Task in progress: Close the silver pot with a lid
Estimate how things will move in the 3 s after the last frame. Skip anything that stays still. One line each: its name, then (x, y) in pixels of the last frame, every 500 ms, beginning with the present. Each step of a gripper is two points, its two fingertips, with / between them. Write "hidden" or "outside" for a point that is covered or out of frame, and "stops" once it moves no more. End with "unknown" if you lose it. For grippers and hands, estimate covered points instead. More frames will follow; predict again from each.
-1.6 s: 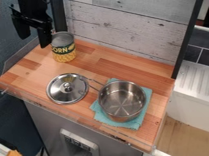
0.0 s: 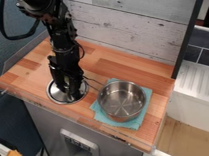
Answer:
silver pot lid: (68, 89) (59, 88) (46, 77) (65, 67) (97, 74) (115, 91) (120, 98)
black robot gripper: (62, 90)/(73, 94) (56, 89)/(62, 91) (42, 76)/(48, 78) (61, 65)/(68, 68) (94, 74)/(100, 76) (112, 92)/(118, 94) (117, 98)/(123, 101)

